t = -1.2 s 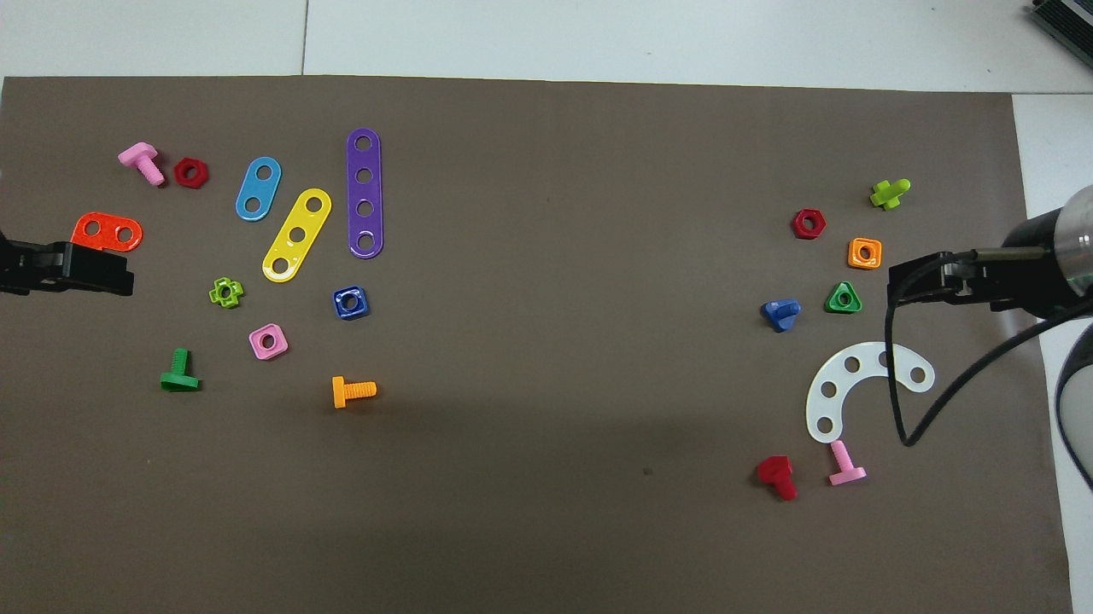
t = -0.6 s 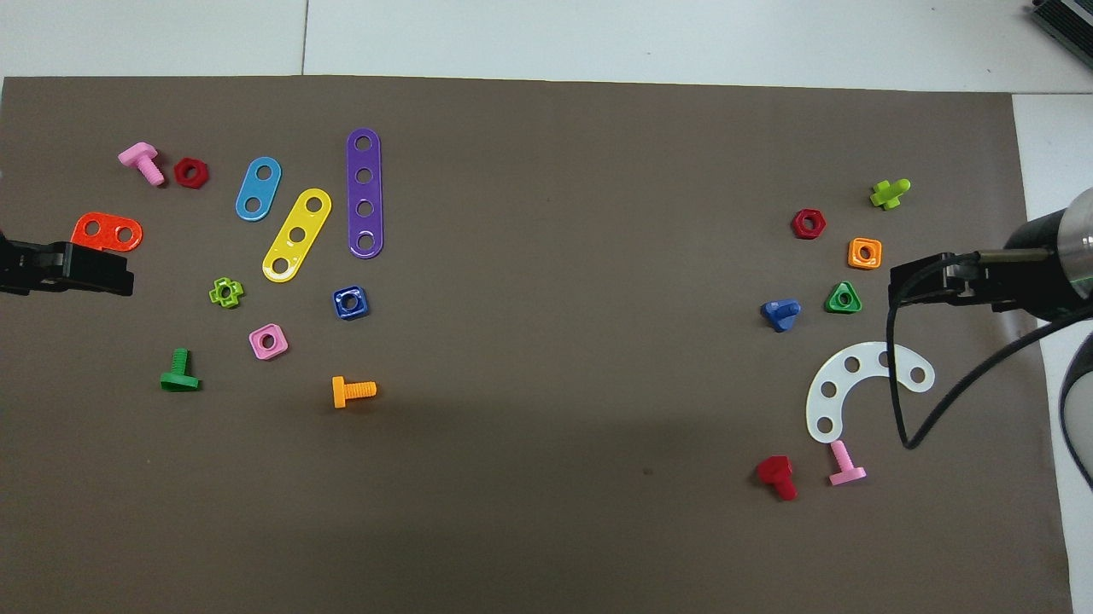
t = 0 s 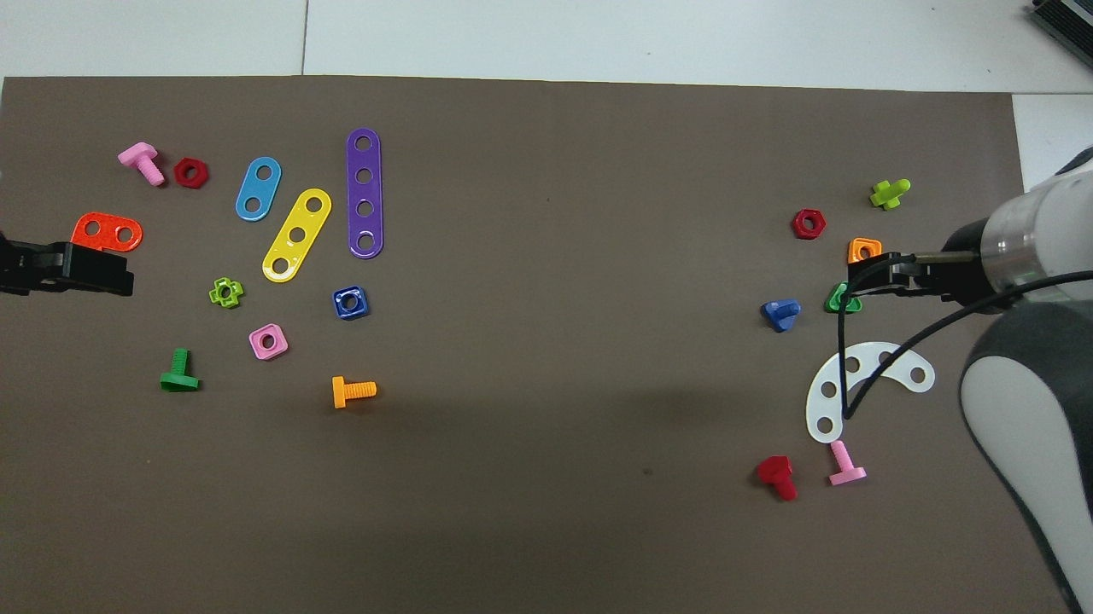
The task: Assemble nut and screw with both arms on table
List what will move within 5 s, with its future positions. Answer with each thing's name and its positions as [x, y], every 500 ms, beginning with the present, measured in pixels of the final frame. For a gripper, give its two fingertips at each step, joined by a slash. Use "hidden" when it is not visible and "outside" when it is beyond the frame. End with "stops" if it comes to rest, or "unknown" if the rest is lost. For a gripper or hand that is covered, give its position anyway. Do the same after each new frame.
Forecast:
blue screw with triangular head: [781, 314] [781, 314] [781, 314] [781, 314] [726, 305] [611, 305] hidden [569, 300] stops
robot's left gripper: [121, 282]/[22, 282] [121, 282]/[22, 282] [122, 297]/[23, 297] [132, 299]/[35, 298] [242, 280]/[160, 282] [321, 273]/[256, 284] [363, 279]/[310, 293] [377, 298]/[334, 307] [371, 299]/[343, 305] [420, 281]/[390, 285] [541, 283]/[510, 286]
robot's right gripper: [940, 290]/[855, 286] [881, 288]/[811, 284] [834, 303]/[776, 301] [803, 312]/[773, 312] [744, 301]/[732, 300] [624, 311]/[611, 311] [588, 302]/[561, 301] [673, 274]/[606, 263] [808, 253]/[733, 231] [918, 251]/[839, 230] [1015, 260]/[928, 239]

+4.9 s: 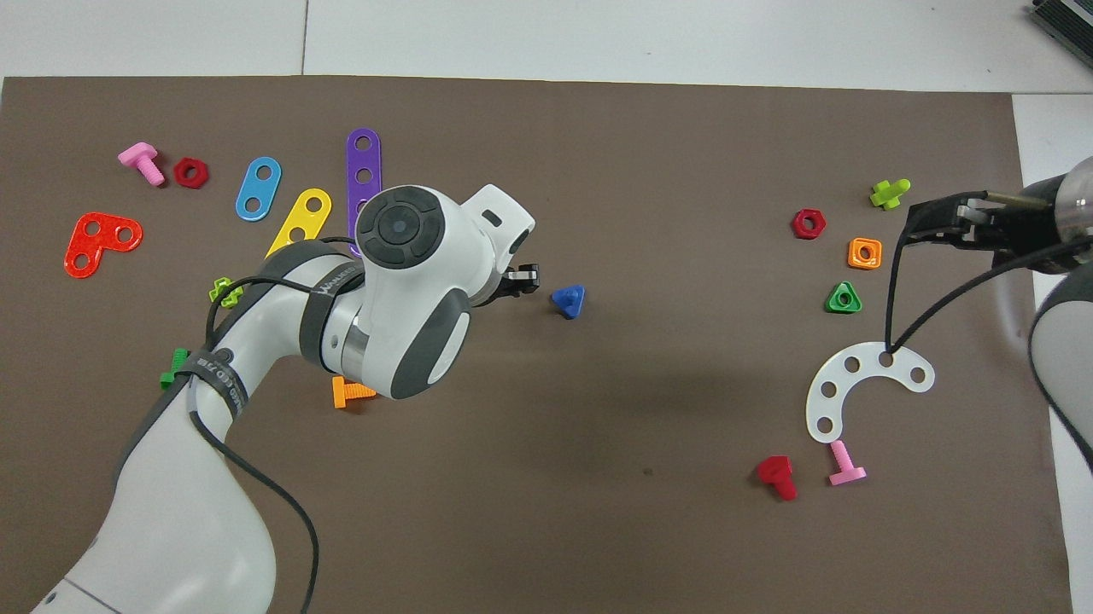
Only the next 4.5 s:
robot's left gripper: [515, 285]/[484, 287] [576, 289]/[545, 291] [584, 293]/[553, 296] [589, 309]/[560, 312] [594, 307]/[554, 312] [541, 267]/[478, 279] [322, 212]/[239, 231] [169, 222]/[74, 240] [166, 244]/[68, 261] [159, 244]/[57, 256]
robot's right gripper: [996, 257]/[911, 236] [1032, 269]/[939, 253] [1019, 280]/[925, 268] [1017, 281]/[923, 270] [1013, 284]/[920, 273] [1013, 284]/[920, 273] [1013, 284]/[920, 273] [1013, 284]/[920, 273] [1004, 284]/[909, 275] [1003, 284]/[909, 275]

